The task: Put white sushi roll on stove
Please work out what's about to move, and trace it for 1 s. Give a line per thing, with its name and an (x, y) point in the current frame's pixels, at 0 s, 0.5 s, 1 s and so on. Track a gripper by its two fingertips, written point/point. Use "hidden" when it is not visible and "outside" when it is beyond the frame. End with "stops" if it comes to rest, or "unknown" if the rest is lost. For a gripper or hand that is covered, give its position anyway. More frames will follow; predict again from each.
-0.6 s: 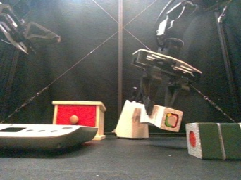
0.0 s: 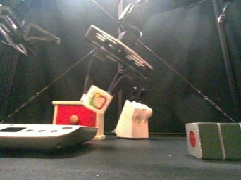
white sushi roll: (97, 99) (78, 107) (79, 113)
right gripper: (84, 95)/(106, 98) (67, 101)/(89, 106) (67, 102)/(91, 112)

